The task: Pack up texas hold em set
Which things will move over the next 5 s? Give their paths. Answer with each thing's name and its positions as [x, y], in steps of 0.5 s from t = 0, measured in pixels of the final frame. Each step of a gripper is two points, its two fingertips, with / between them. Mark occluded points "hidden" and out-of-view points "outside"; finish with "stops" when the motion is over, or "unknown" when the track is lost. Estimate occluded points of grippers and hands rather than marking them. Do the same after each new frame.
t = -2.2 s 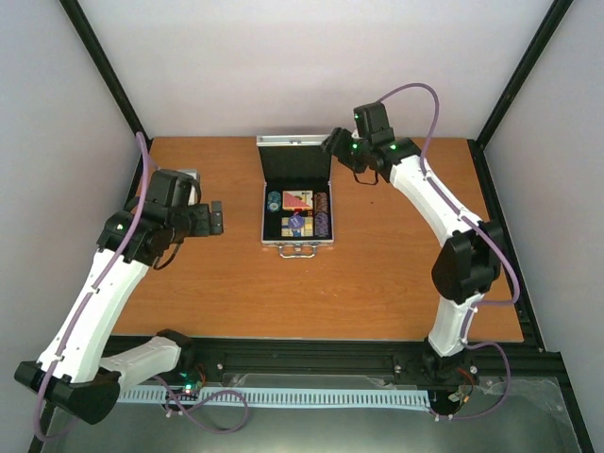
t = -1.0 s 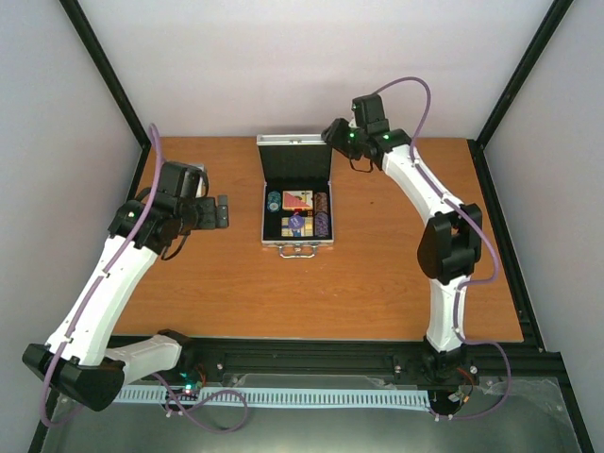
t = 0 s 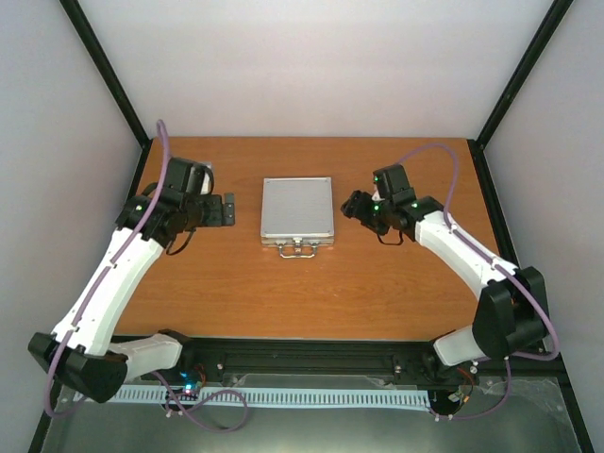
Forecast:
robot's left gripper: [195, 208]/[234, 207] [230, 216]/[263, 216] [242, 216]/[274, 216] [251, 218]/[281, 218] stops
robot's right gripper: [342, 208]/[363, 220] [307, 253]/[334, 264] [282, 253]/[306, 264] [276, 253]/[297, 266] [273, 247]/[294, 261] [273, 245]/[294, 259] [276, 241]/[299, 254] [280, 228]/[301, 241] [283, 221]/[305, 234] [293, 230]/[294, 230] [298, 247]/[299, 247]

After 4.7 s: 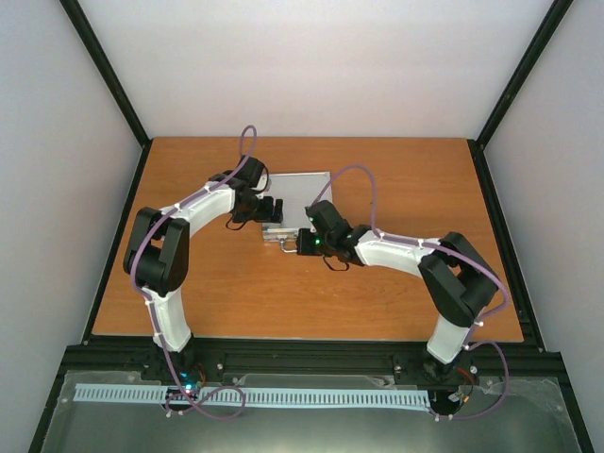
aluminium poker case: [298, 209] [298, 209] [298, 209] [298, 208] [298, 208] [298, 208] [298, 207] [298, 205] [296, 203] [292, 201] [286, 199]
robot's right gripper: [297, 242]/[298, 242] [297, 244]/[298, 244] [300, 242]/[300, 242] [302, 244]/[303, 244] [305, 233]/[339, 233] [293, 252]/[323, 249] [276, 241]/[302, 238] [276, 246]/[303, 242] [277, 242]/[303, 238] [280, 240]/[297, 237] [284, 239]/[294, 237]

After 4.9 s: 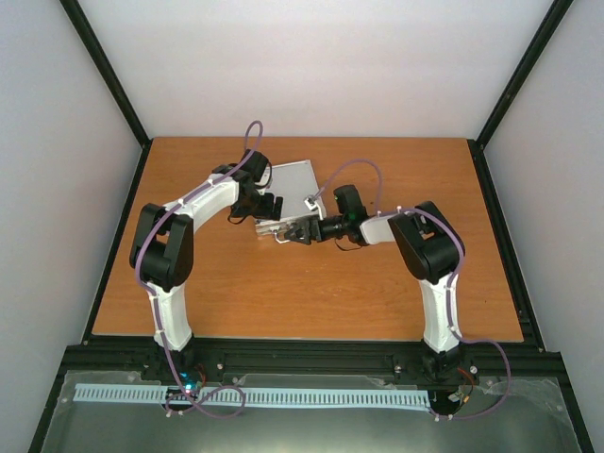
robot's right gripper: [285, 239]/[295, 237] [287, 244]/[291, 245] [292, 253]/[298, 256] [302, 238]/[302, 237] [293, 244]/[293, 244] [293, 240]/[293, 240] [286, 235]/[287, 235] [286, 236]/[286, 236] [286, 230]/[286, 230] [289, 231]/[290, 231] [289, 226]/[314, 217]

